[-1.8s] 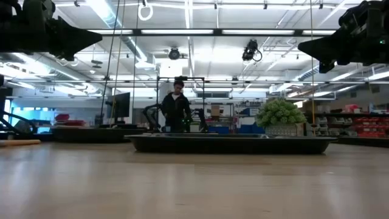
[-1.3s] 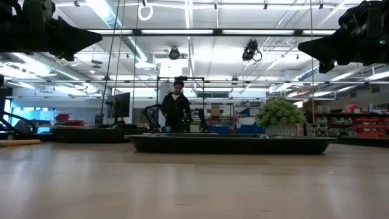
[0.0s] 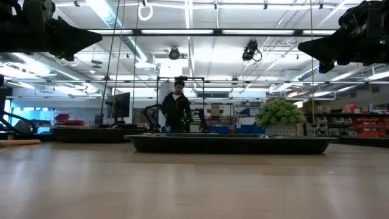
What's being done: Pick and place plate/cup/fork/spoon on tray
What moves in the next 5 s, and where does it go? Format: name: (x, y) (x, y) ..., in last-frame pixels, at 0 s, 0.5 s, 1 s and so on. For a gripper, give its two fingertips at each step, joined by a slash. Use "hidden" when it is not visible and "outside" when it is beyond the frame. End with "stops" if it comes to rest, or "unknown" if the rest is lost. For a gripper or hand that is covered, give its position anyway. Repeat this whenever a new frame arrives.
dark rectangular tray: (230, 144) (230, 144) (230, 144) (230, 144) (230, 144) (230, 144) (231, 133) (267, 106) (286, 103) (260, 116) (240, 126)
small potted plant: (281, 119) (281, 119) (281, 119) (281, 119) hidden hidden hidden (293, 120) hidden hidden hidden
robot's left gripper: (101, 38)/(101, 37) (100, 29)/(100, 28) (100, 29)/(100, 28) (100, 28)/(99, 27) (99, 25)/(99, 24) (97, 19)/(97, 18) stops
robot's right gripper: (298, 47)/(297, 48) (298, 47)/(297, 47) (302, 24)/(301, 25) (278, 61)/(278, 61) (239, 95)/(235, 94) (268, 155)/(258, 145) (258, 147)/(258, 146) (257, 81)/(261, 83) (227, 67)/(234, 71) (177, 103)/(184, 106) (164, 99)/(180, 112)

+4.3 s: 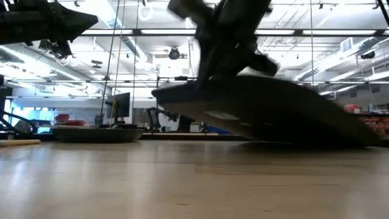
dark rectangular tray: (269, 113) (248, 122) (227, 132) (211, 140) (211, 140) (211, 140) (232, 130) (257, 108) (227, 113) (207, 137) (204, 147)
robot's right gripper: (196, 91)/(202, 95) (168, 102)/(179, 110) (220, 128)/(220, 130) (276, 134)/(258, 127) (308, 117)/(286, 115) (304, 145)/(287, 138) (276, 141)/(272, 139) (193, 75)/(194, 78) (134, 70)/(136, 74) (113, 100)/(117, 103) (126, 61)/(133, 73)

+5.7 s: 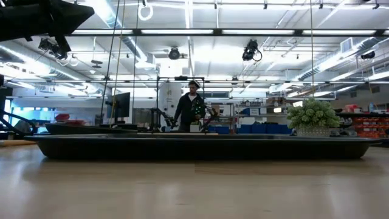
amber textured cup: hidden hidden hidden hidden hidden hidden (351, 59) (285, 92) (260, 108) (261, 115) (263, 119)
robot's right gripper: outside outside outside outside outside outside (348, 44)/(348, 44) (283, 91)/(284, 91) (260, 96)/(261, 96) (264, 112)/(266, 111) (248, 110)/(251, 108)

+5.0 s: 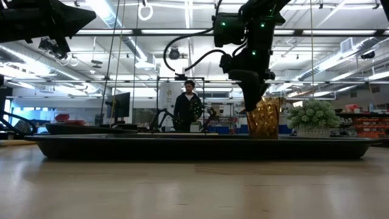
dark rectangular tray: (204, 147) (204, 147) (204, 147) (204, 147) (204, 148) (204, 148) (204, 148) (191, 150) (185, 151) stops
amber textured cup: (263, 119) (260, 119) (253, 119) (253, 119) (254, 119) stops
robot's left gripper: (95, 15)/(95, 14) (95, 15)/(95, 14) (95, 15)/(95, 14) (95, 15)/(95, 14) (95, 14)/(94, 13) (95, 15)/(94, 13) (96, 18)/(96, 17) (99, 24)/(98, 23) (104, 43)/(104, 42) (94, 120)/(95, 119) (83, 111)/(86, 115)
robot's right gripper: (248, 110)/(251, 108) (241, 108)/(245, 107) (222, 79)/(227, 80) (195, 74)/(199, 77) (193, 154)/(195, 152) (169, 115)/(175, 121) (295, 117)/(294, 112) (328, 161)/(326, 158) (296, 113)/(295, 114) (232, 78)/(235, 79) (259, 96)/(259, 93)

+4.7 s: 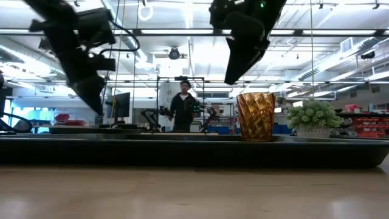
dark round plate: (95, 134) (95, 134) (99, 134) (103, 133) (106, 132) (106, 132) (105, 118) (125, 90) (163, 100) (189, 115) (202, 125)
robot's left gripper: (98, 109)/(103, 113) (58, 120)/(56, 124) (73, 135)/(69, 141) (79, 120)/(76, 126) (88, 126)/(86, 135) (88, 138)/(83, 145) (90, 129)/(89, 129) (113, 97)/(113, 97) (133, 102)/(132, 102) (148, 129)/(147, 130) (163, 124)/(158, 127)
robot's right gripper: (228, 83)/(231, 84) (272, 111)/(273, 107) (296, 101)/(295, 100) (293, 67)/(293, 69) (297, 68)/(296, 71) (301, 66)/(300, 70) (312, 67)/(310, 72) (336, 61)/(330, 68) outside outside outside

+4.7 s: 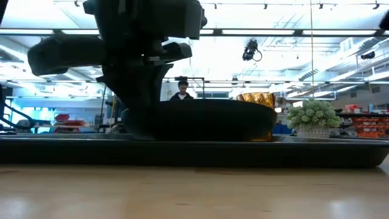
dark round plate: (199, 121) (203, 128) (206, 134) stops
small potted plant: (312, 120) (312, 120) (312, 120) (312, 120) (312, 120) (312, 120) (312, 120) (312, 120) (311, 120) (293, 115) (258, 105)
robot's left gripper: (155, 127)/(153, 128) (147, 124)/(134, 131) (121, 86)/(102, 94) (103, 63)/(84, 67) (95, 60)/(75, 60) (66, 38)/(44, 46) (29, 35)/(12, 37) (28, 59)/(11, 59) (21, 64)/(3, 64) (4, 73)/outside (12, 78)/outside
robot's right gripper: outside outside (375, 95)/(372, 94) (305, 81)/(311, 80) (280, 65)/(293, 65) (298, 88)/(311, 82) (301, 98)/(316, 93) (299, 101)/(313, 98) (300, 117)/(314, 113) (294, 113)/(297, 112) (255, 94)/(256, 94)

